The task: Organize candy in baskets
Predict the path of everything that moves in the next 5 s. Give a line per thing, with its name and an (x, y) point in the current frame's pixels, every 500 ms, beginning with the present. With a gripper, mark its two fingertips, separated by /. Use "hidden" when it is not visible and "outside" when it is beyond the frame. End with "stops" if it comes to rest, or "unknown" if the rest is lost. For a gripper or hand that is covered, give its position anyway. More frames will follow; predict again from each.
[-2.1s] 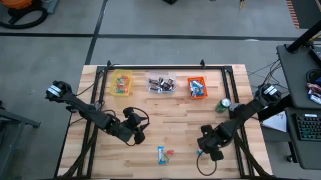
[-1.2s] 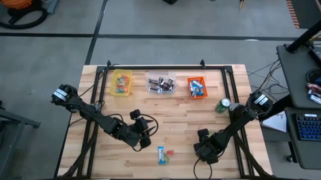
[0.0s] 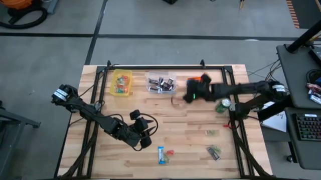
robot's left gripper: (153, 122)/(155, 126) (153, 121)/(155, 126) (153, 127)/(155, 132) (154, 134)/(155, 138) (160, 146)/(160, 151) (160, 149)/(160, 155) (163, 151)/(163, 158) (165, 151)/(164, 156) (164, 151)/(164, 156) (158, 145)/(158, 149) (158, 143)/(158, 147)
robot's right gripper: (189, 86)/(190, 85) (193, 83)/(196, 80) (187, 91)/(190, 87) (184, 117)/(184, 112) (190, 134)/(190, 129) (187, 136)/(186, 131) (187, 136)/(186, 131) (186, 136)/(186, 132) (185, 138)/(185, 134) (188, 149)/(186, 144) (180, 155)/(178, 148)

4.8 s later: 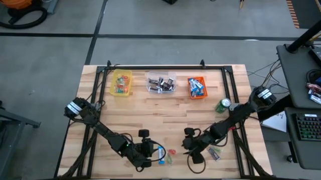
red wrapped candy: (172, 152) (171, 150) (169, 147) (167, 142) (165, 141) hidden hidden hidden hidden hidden (123, 81)
robot's left gripper: (158, 144)/(158, 148) (158, 142)/(158, 146) (158, 141)/(159, 145) (163, 141)/(164, 147) (163, 136)/(164, 142) (165, 135)/(165, 136) (133, 99)/(134, 99) (120, 82)/(120, 83) (115, 80)/(120, 83) (134, 94)/(138, 99) (144, 116)/(147, 123)
robot's right gripper: (184, 153)/(182, 146) (176, 157)/(174, 150) (172, 150)/(172, 147) (169, 141)/(169, 141) (166, 142)/(166, 142) (166, 138)/(166, 135) (169, 121)/(172, 114) (169, 123)/(171, 115) (170, 128)/(171, 120) (195, 138)/(198, 132) (214, 135)/(215, 128)

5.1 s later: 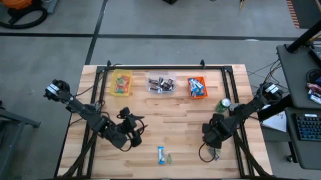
green wrapped candy: hidden hidden hidden (180, 143) (175, 145) (175, 145) (168, 133) (162, 123) hidden hidden hidden
robot's left gripper: (145, 117)/(148, 124) (147, 119)/(149, 126) (152, 127)/(154, 134) (165, 138)/(165, 146) (171, 141)/(171, 149) (174, 140)/(173, 147) (173, 142)/(173, 143) (153, 112)/(153, 112) (116, 83)/(116, 83) (119, 79)/(120, 79) (139, 100)/(140, 101)
robot's right gripper: (214, 135)/(214, 128) (211, 134)/(212, 129) (205, 134)/(205, 134) (180, 143)/(180, 143) (174, 145)/(174, 145) (174, 145)/(174, 145) (173, 146)/(172, 143) (173, 128)/(174, 121) (173, 126)/(174, 119) (172, 124)/(174, 116) (172, 137)/(171, 129)

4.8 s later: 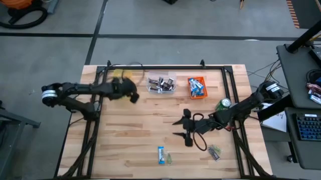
blue candy bar: (161, 155) (161, 155) (161, 155) (158, 146) (155, 139) (155, 139) (155, 138) hidden hidden (199, 89) (199, 89)
robot's left gripper: (128, 87)/(129, 88) (144, 118)/(145, 120) (140, 124)/(140, 126) (141, 126)/(142, 128) (143, 129)/(143, 130) (143, 129)/(144, 131) (144, 130)/(145, 131) (146, 131)/(147, 133) (146, 131)/(147, 133) (146, 131)/(147, 133) (148, 134)/(149, 135)
robot's right gripper: (173, 132)/(173, 124) (167, 146)/(165, 138) (159, 155)/(156, 148) (154, 139)/(154, 132) (157, 143)/(153, 136) (157, 141)/(154, 136) (156, 139)/(155, 137) (166, 120)/(166, 118) (198, 85)/(199, 83) (195, 87)/(198, 84) (189, 106)/(190, 104)

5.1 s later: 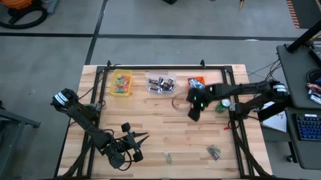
green wrapped candy: (216, 149) (216, 149) (216, 149) hidden hidden (187, 134) (173, 136) (165, 137) (163, 136) hidden hidden
robot's left gripper: (148, 134)/(149, 135) (148, 133)/(149, 135) (148, 131)/(149, 132) (146, 125)/(147, 127) (149, 130)/(150, 132) (155, 144)/(156, 146) (161, 135)/(163, 142) (163, 133)/(165, 141) (164, 134)/(165, 137) (157, 123)/(158, 124) (123, 88)/(124, 88)
robot's right gripper: (190, 114)/(191, 111) (206, 139)/(208, 136) (218, 143)/(220, 140) (216, 149)/(218, 146) (214, 146)/(215, 145) (187, 135)/(188, 135) (168, 140)/(168, 140) (163, 137)/(163, 137) (162, 138)/(162, 137) (166, 130)/(166, 123) (169, 125)/(171, 119)

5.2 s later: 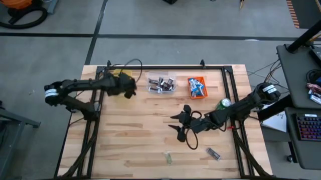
brown and silver chocolate bar: (214, 154) (214, 154) (214, 154) (214, 154) (214, 154) (213, 154) (207, 153) (188, 153) (186, 154) (184, 155) (183, 156)
robot's left gripper: (120, 83)/(120, 83) (118, 82)/(121, 84) (140, 100)/(143, 104) (146, 120)/(148, 124) (148, 119)/(150, 124) (149, 119)/(150, 123) (154, 125)/(155, 130) (173, 146)/(173, 152) (180, 150)/(179, 155) (184, 153)/(182, 157) (182, 153)/(182, 153)
robot's right gripper: (169, 125)/(171, 118) (171, 128)/(173, 121) (183, 139)/(185, 133) (207, 146)/(210, 141) (210, 155)/(214, 149) (209, 157)/(212, 152) (206, 152)/(207, 151) (186, 157)/(186, 157) (184, 157)/(183, 156) (184, 157)/(183, 157) (183, 156)/(182, 154)

